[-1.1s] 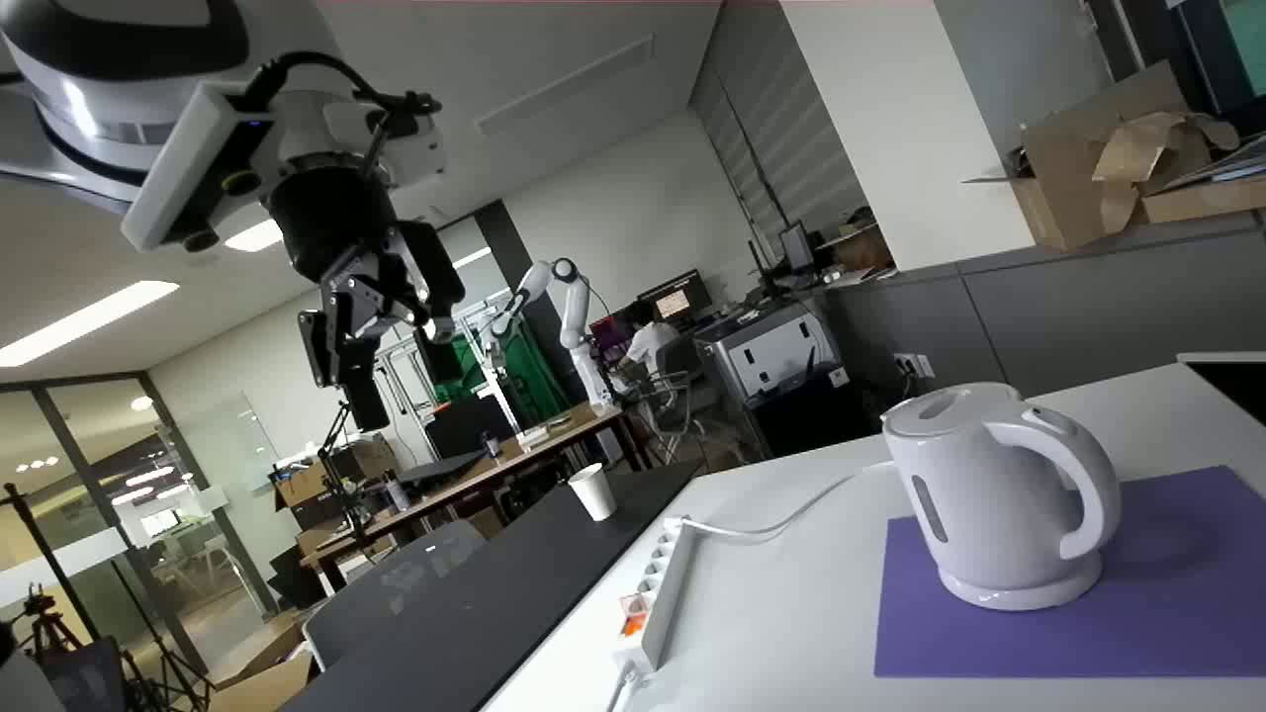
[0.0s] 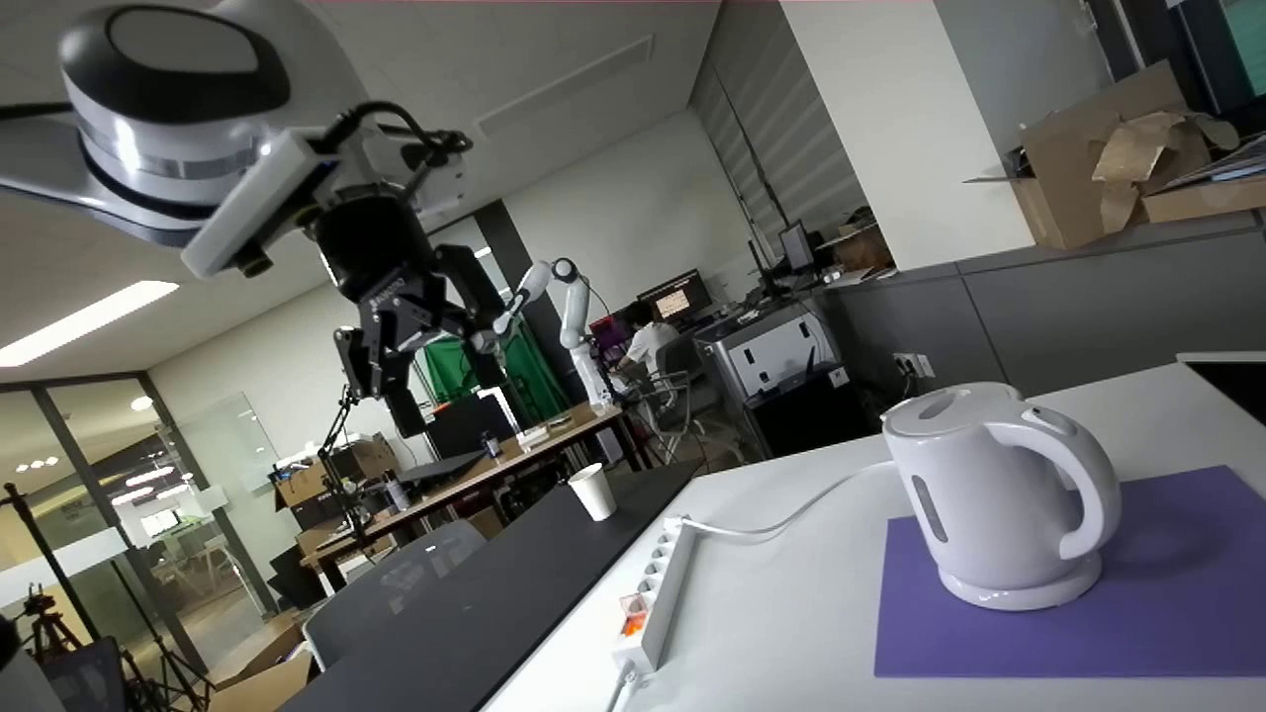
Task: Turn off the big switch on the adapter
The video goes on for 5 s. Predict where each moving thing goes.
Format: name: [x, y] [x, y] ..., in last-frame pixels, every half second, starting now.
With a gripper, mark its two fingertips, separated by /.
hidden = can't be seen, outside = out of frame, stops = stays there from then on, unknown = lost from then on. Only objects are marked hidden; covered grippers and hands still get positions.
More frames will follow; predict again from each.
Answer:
gripper: [493, 383]/[419, 429] [564, 424]/[502, 459] [585, 445]/[531, 477] [584, 441]/[531, 473] [584, 443]/[531, 475] [597, 481]/[557, 503] [599, 541]/[586, 547] [610, 574]/[610, 574] [610, 572]/[610, 572] [616, 591]/[616, 591] [612, 620]/[612, 620]

